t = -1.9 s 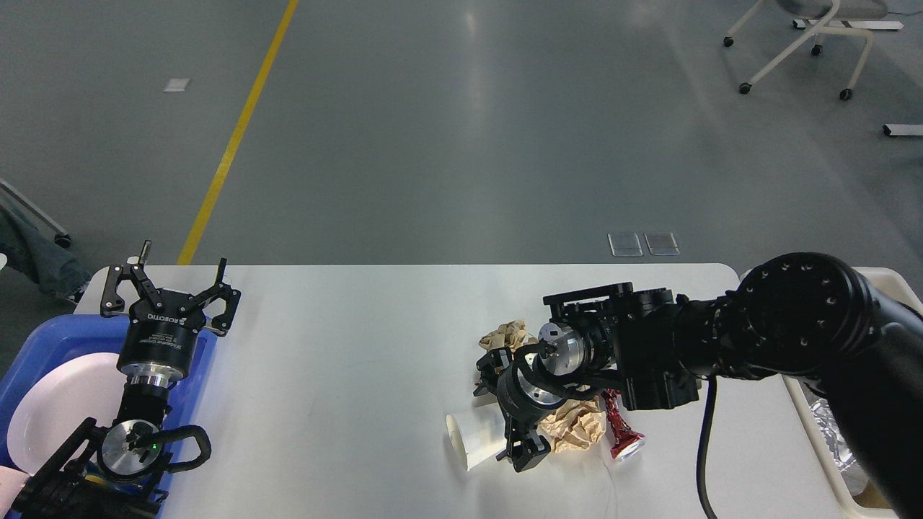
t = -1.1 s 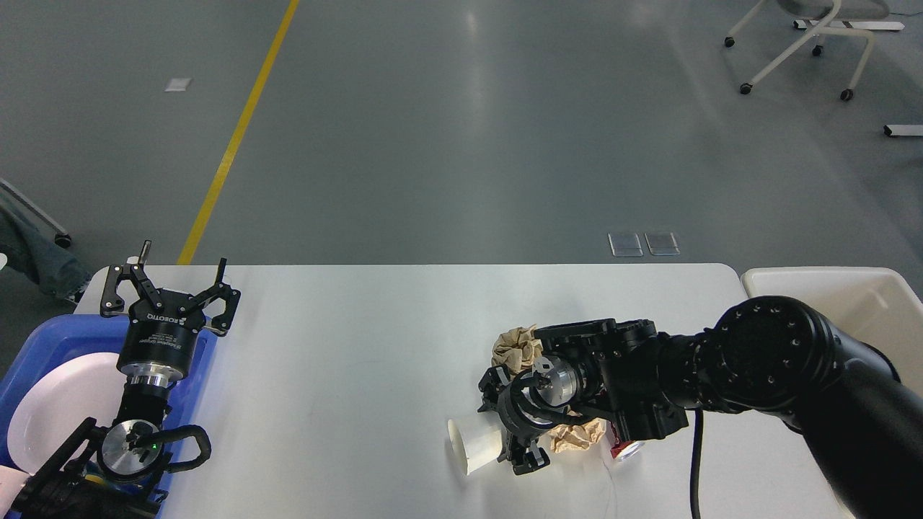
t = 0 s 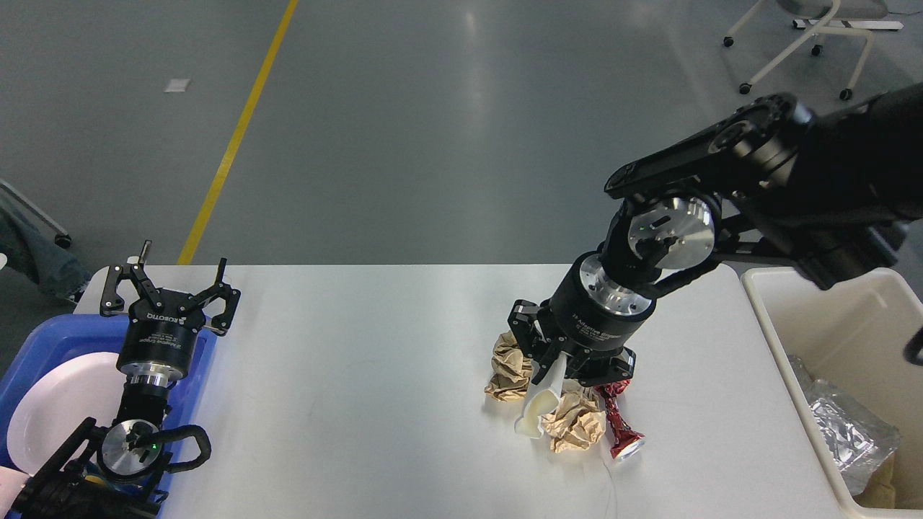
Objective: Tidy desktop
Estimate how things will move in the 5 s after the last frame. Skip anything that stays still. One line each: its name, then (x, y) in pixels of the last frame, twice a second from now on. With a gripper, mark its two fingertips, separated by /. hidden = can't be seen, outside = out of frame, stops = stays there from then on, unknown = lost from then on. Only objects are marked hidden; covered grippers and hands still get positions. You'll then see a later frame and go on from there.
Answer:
white paper cup: (544, 401) (629, 393) (725, 347) (890, 334) (890, 389) (891, 383) hidden hidden hidden hidden hidden
robot's right gripper: (531, 380)/(531, 380) (596, 371)/(596, 371) (744, 308)/(744, 308) (886, 319)/(886, 319) (892, 398)/(892, 398) (898, 420)/(898, 420) (840, 392)/(910, 411) (836, 391)/(905, 411) (807, 343)/(875, 360) (720, 280)/(793, 300) (646, 278)/(738, 281)

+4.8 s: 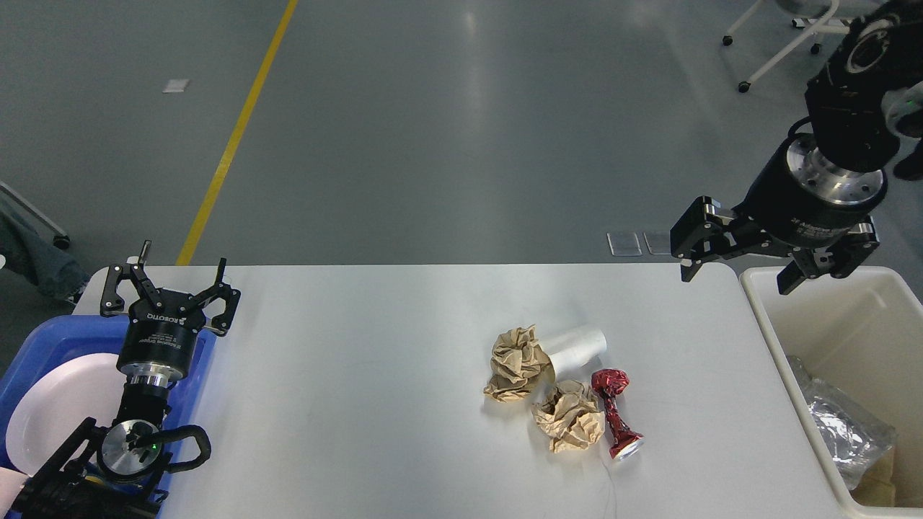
crumpled brown paper ball: (571, 418) (571, 418) (571, 418) (571, 418) (571, 418) (571, 418) (568, 418) (557, 421) (550, 431) (590, 384) (622, 363)
robot's right gripper: (688, 270)/(775, 282) (626, 291)/(718, 292) (597, 284)/(672, 309) (572, 324)/(628, 364) (549, 379)/(598, 421) (556, 392)/(599, 436) (556, 403)/(589, 439) (560, 428)/(560, 428) (555, 438)/(555, 438) (590, 403)/(590, 403) (631, 362)/(631, 362)

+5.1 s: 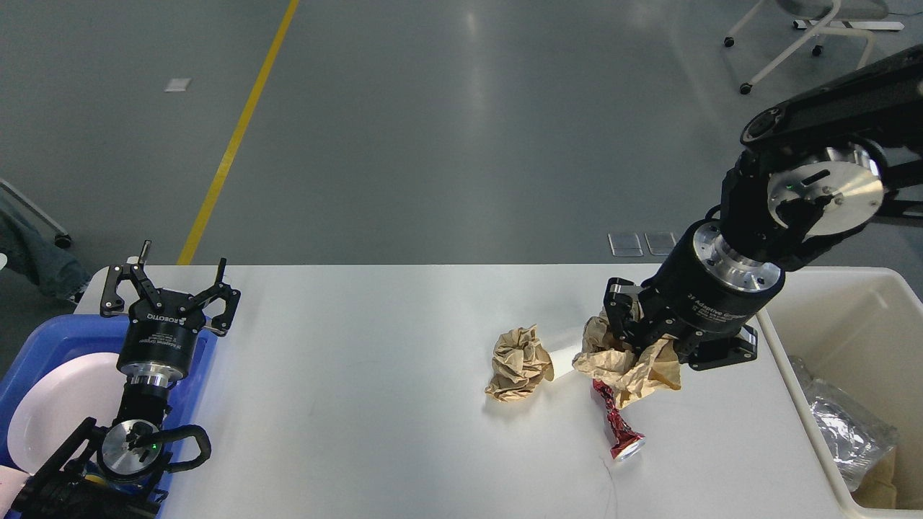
crumpled brown paper ball: (627, 360) (799, 315) (893, 348) (875, 381) (863, 397) (862, 400) (878, 473) stops
robot's right gripper: (637, 359)/(637, 359) (830, 316)/(830, 316) (902, 366)/(902, 366) (893, 395)/(893, 395) (858, 403)/(914, 427) (857, 389)/outside (845, 354)/(910, 383) (740, 260)/(810, 273) (650, 267)/(737, 261) (613, 280)/(702, 278) (524, 294)/(590, 312)

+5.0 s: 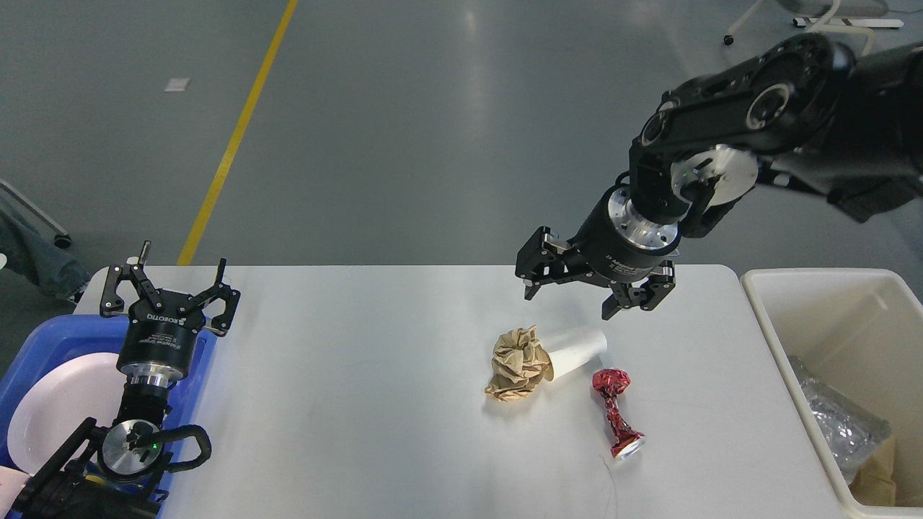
crumpled brown paper ball: (519, 363) (519, 363) (519, 363) (518, 367) (515, 373) (503, 376) (506, 371) (532, 351) (620, 352) (701, 319) (891, 344)
robot's right gripper: (525, 293)/(592, 311) (512, 327)/(561, 359) (503, 330)/(534, 379) (503, 337)/(532, 385) (509, 356)/(527, 385) (506, 371)/(506, 371) (499, 376)/(499, 376) (540, 332)/(540, 332) (616, 330)/(616, 330) (721, 297)/(721, 297) (897, 327)/(897, 327)

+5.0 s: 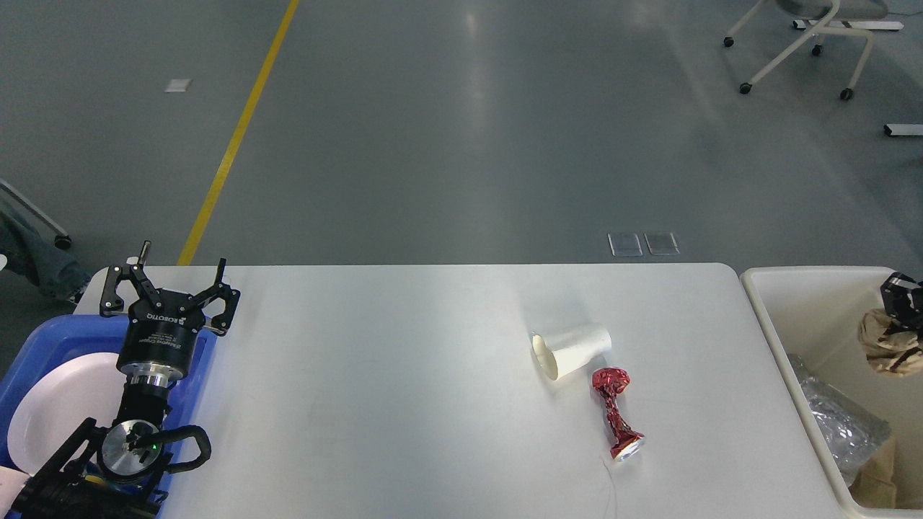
crumpled brown paper ball: (891, 343) (901, 404) (895, 417) (894, 403) (851, 429) (845, 438) stops
robot's right gripper: (896, 326)/(896, 326) (905, 412)/(905, 412) (895, 428)/(895, 428) (876, 387)/outside (873, 389)/outside (831, 333)/(888, 371) (743, 251)/(810, 268) (670, 259)/(755, 256) (651, 292)/(741, 287) (593, 251)/(667, 271) (581, 285)/(624, 329)

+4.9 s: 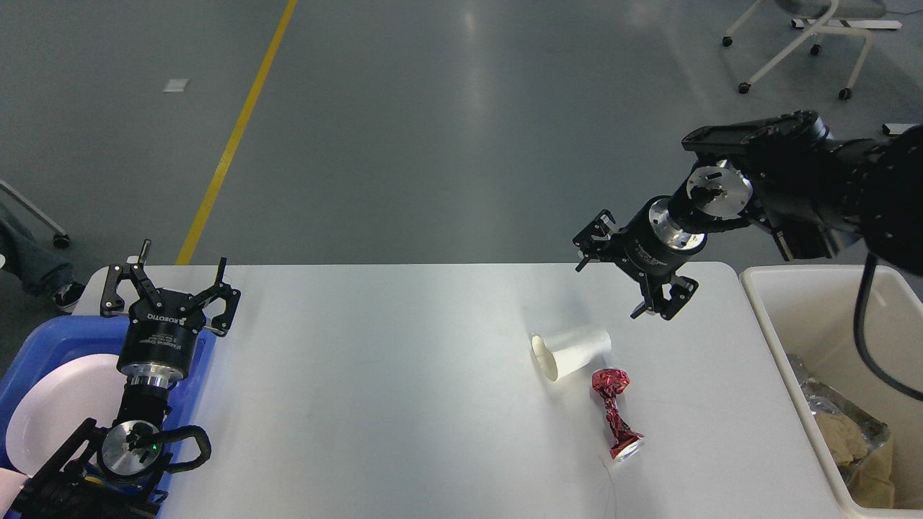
white paper cup: (573, 352) (573, 352) (571, 351) (570, 350) (568, 349) (565, 340) (561, 331) (558, 323) (651, 325) (705, 338) (816, 332)
robot's right gripper: (582, 274)/(630, 316) (562, 305)/(590, 354) (567, 330)/(588, 380) (566, 320)/(581, 370) (565, 314)/(582, 361) (564, 330)/(576, 361) (562, 339)/(566, 346) (576, 307)/(576, 307) (660, 295)/(660, 295) (685, 331)/(685, 331) (860, 328)/(860, 328)

